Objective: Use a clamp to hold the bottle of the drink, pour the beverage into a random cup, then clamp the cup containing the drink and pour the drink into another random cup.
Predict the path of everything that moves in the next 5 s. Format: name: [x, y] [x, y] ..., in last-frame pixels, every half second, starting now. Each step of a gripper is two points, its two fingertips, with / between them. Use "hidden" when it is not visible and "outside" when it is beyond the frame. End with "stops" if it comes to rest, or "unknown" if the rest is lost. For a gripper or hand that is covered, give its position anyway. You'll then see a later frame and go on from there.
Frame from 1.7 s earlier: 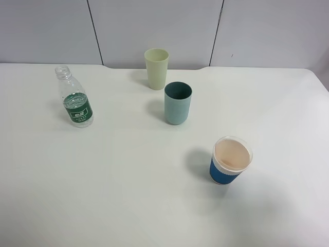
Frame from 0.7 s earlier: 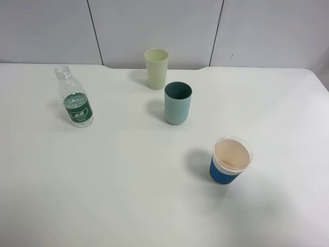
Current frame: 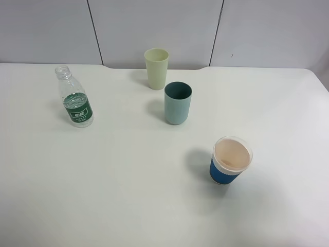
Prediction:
black gripper: outside outside outside [302, 93]/[302, 88] [280, 98]/[280, 94] [255, 102]/[255, 98] [233, 103]/[241, 97] [220, 102]/[236, 90] [214, 104]/[230, 86] [210, 114]/[221, 95] [198, 118]/[205, 98]

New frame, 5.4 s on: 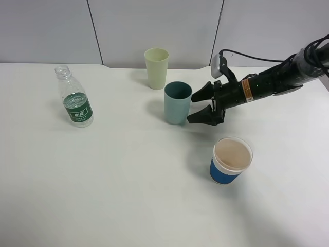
teal cup: [178, 103] [178, 103] [176, 105] [175, 105] [175, 104] [175, 104] [175, 104] [172, 104] [170, 103] [170, 101] [173, 81]
black gripper: [187, 119]/[191, 98] [181, 121]/[186, 99] [174, 124]/[181, 99] [171, 121]/[177, 95] [168, 118]/[174, 92] [164, 119]/[172, 94] [161, 120]/[170, 95] [157, 118]/[165, 95] [157, 115]/[165, 97] [157, 112]/[165, 94] [158, 92]/[166, 74]

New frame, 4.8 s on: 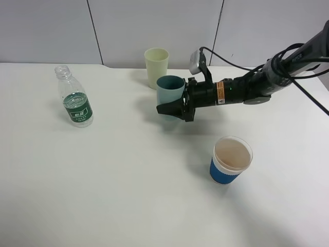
teal cup: [171, 98] [175, 62] [186, 45] [195, 40] [192, 28] [185, 22] [181, 25] [179, 28] [179, 29] [180, 28] [181, 26]
black gripper: [157, 109]/[165, 91] [159, 73]/[168, 56] [168, 55]/[178, 39] [177, 48]/[188, 34] [174, 37]/[188, 23] [169, 33]/[185, 18] [166, 36]/[182, 19] [166, 40]/[182, 21] [167, 41]/[182, 21] [169, 42]/[182, 20] [171, 42]/[182, 17]

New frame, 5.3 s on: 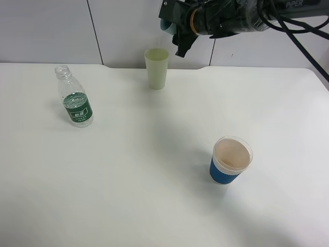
black gripper: [173, 41]/[182, 16] [171, 42]/[179, 15] [172, 42]/[179, 15] [173, 42]/[178, 14] [174, 43]/[178, 14] [175, 43]/[178, 14] [176, 43]/[177, 13] [178, 43]/[177, 13] [179, 44]/[177, 13] [179, 44]/[176, 13] [181, 45]/[174, 14]

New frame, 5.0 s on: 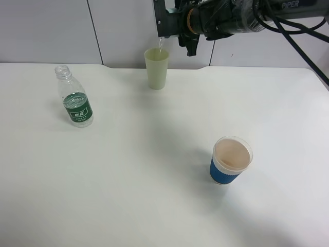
teal cup: [182, 21] [181, 21] [180, 20] [176, 16] [168, 6] [153, 4] [141, 24] [145, 50] [154, 60] [166, 67] [169, 87]
black gripper: [181, 45]/[174, 14] [180, 43]/[174, 15] [171, 36]/[179, 16] [162, 26]/[179, 14] [154, 10]/[170, 5] [136, 10]/[155, 3] [122, 39]/[144, 22] [129, 63]/[152, 47] [138, 72]/[158, 55] [150, 80]/[164, 61] [156, 101]/[166, 82]

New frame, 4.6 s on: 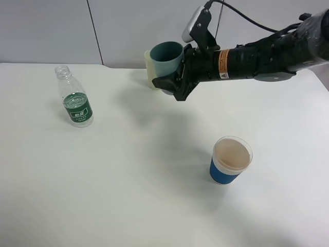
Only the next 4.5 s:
teal cup: [168, 68] [170, 92] [172, 101] [177, 104] [180, 107] stops
black gripper: [153, 82]/[165, 62] [157, 106]/[166, 87] [159, 114]/[168, 96] [164, 117]/[172, 98] [166, 119]/[175, 100] [165, 118]/[176, 97] [164, 112]/[175, 88] [166, 90]/[177, 69] [180, 53]/[196, 37] [218, 10]/[222, 3]

